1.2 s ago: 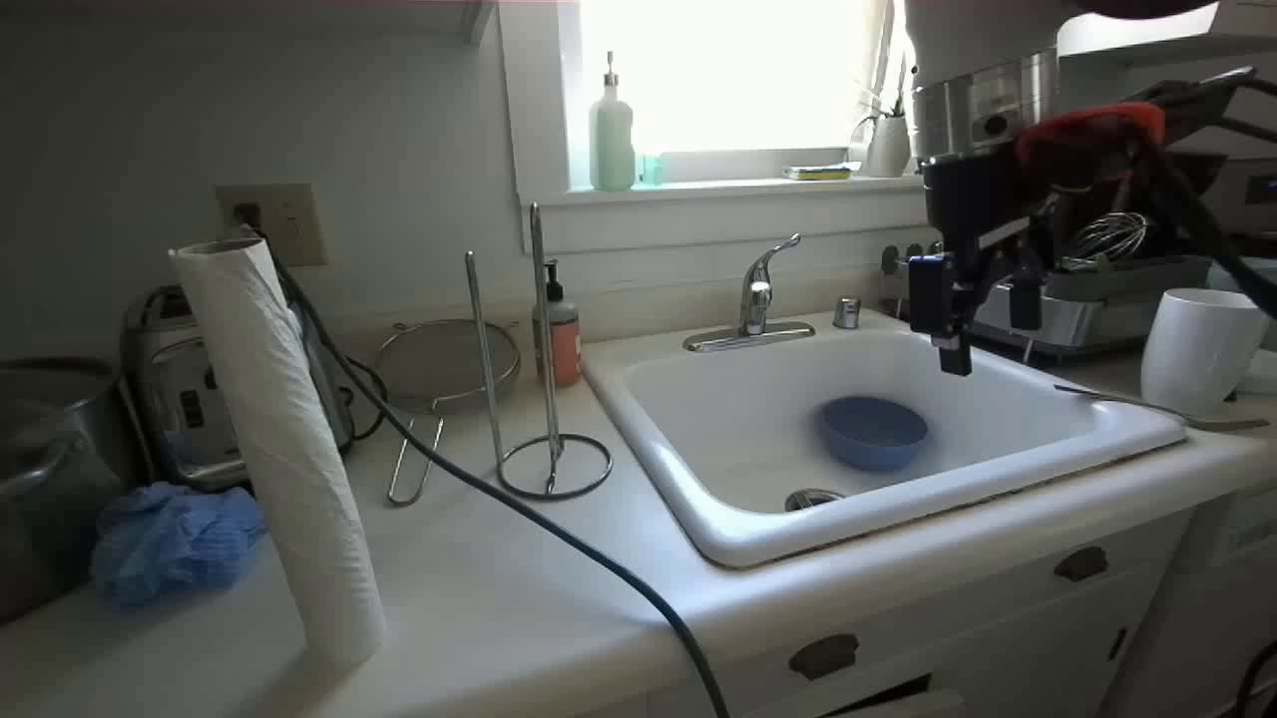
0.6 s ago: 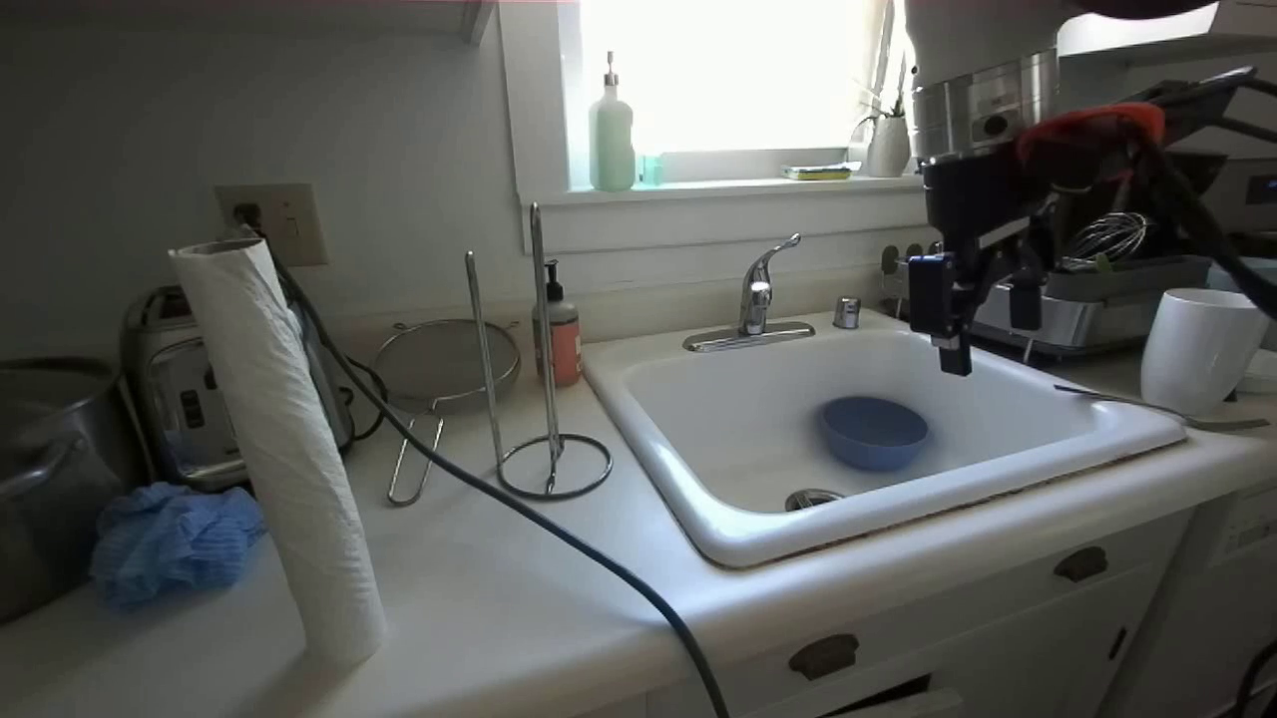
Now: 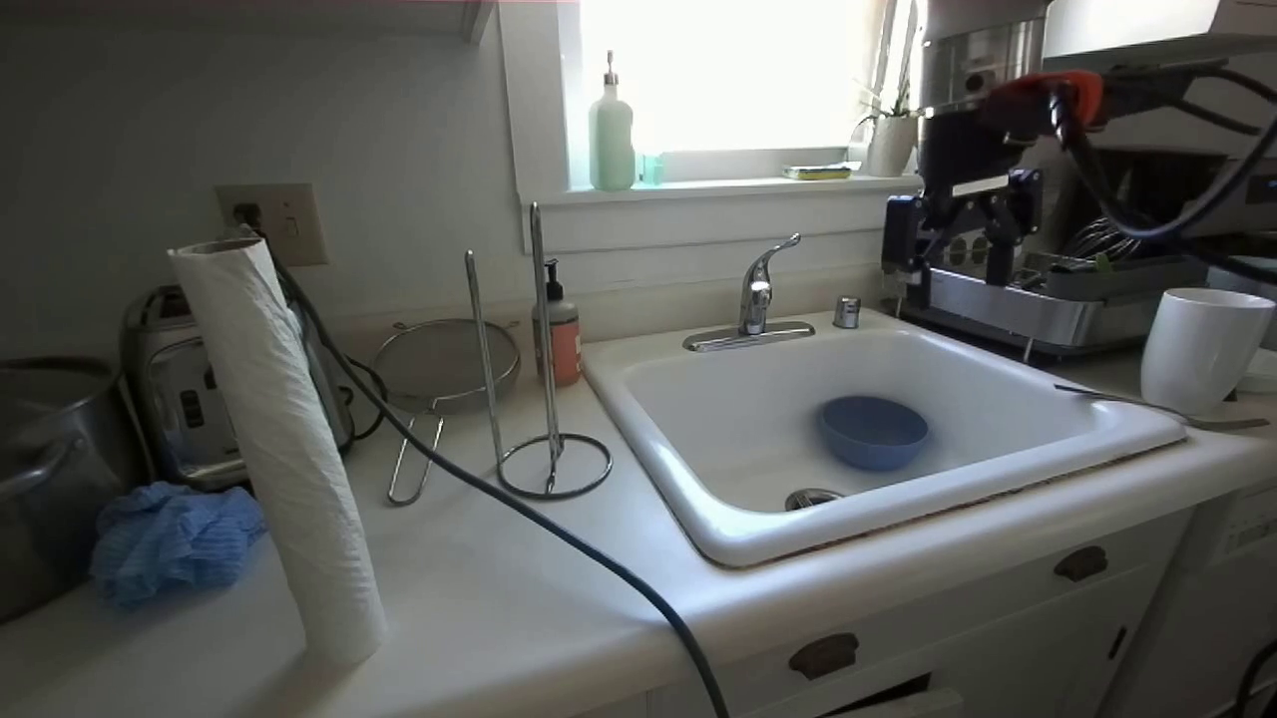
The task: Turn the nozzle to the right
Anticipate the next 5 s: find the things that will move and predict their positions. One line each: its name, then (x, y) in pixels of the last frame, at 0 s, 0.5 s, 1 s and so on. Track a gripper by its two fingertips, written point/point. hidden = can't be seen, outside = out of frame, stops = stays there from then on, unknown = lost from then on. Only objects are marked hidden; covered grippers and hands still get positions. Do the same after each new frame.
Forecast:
chrome faucet nozzle: (758, 299) (758, 299) (758, 299) (758, 299) (758, 299) (759, 299) (766, 299) (791, 296) (818, 289) (827, 286) (835, 284)
gripper: (996, 287)/(922, 309) (944, 242)/(869, 247) (861, 239)/(789, 238) (800, 268)/(732, 265) (793, 303)/(726, 303) (818, 306)/(750, 311) (825, 307)/(756, 310) (885, 308)/(814, 312) (954, 309)/(879, 308) (976, 318)/(904, 309) (970, 323)/(900, 308)

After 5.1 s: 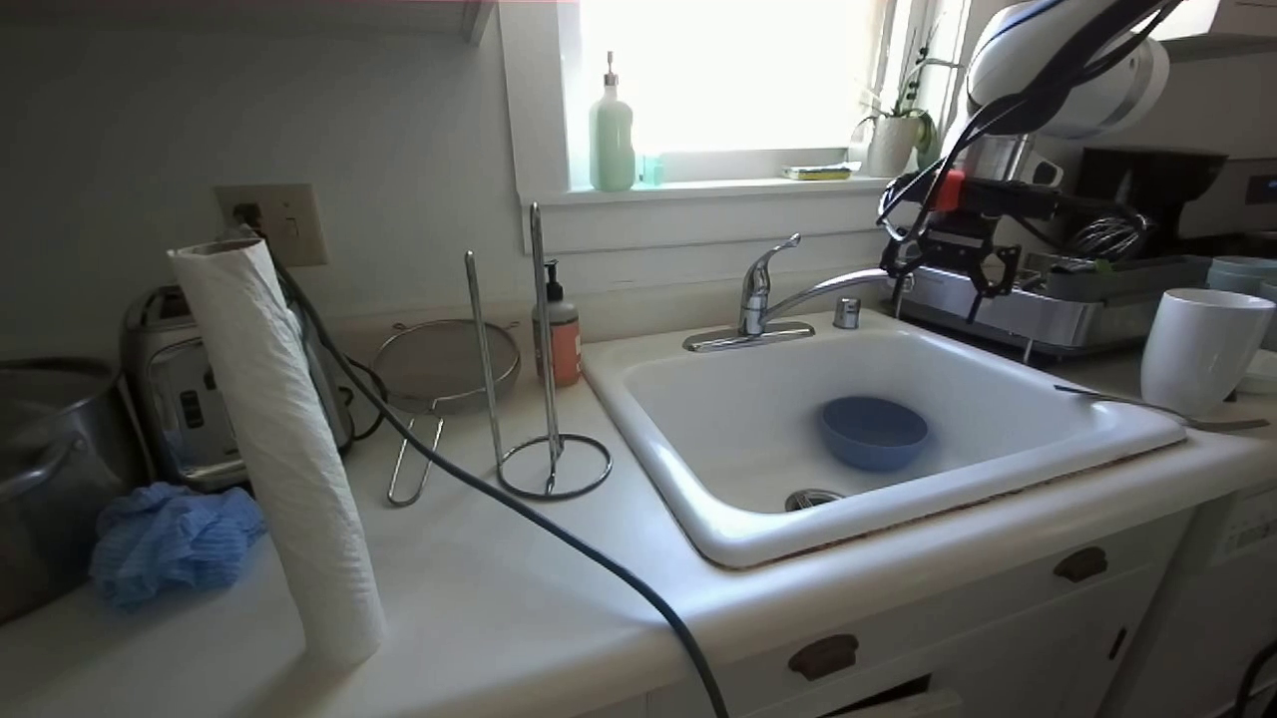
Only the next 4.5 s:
gripper: (968, 323)/(898, 308) (956, 305)/(887, 291) (933, 295)/(901, 288) (904, 289)/(903, 289) (900, 292)/(899, 292) (907, 286)/(907, 286) (906, 284)/(906, 284) (912, 285)/(904, 284) (974, 213)/(920, 224) (1015, 150)/(931, 182)

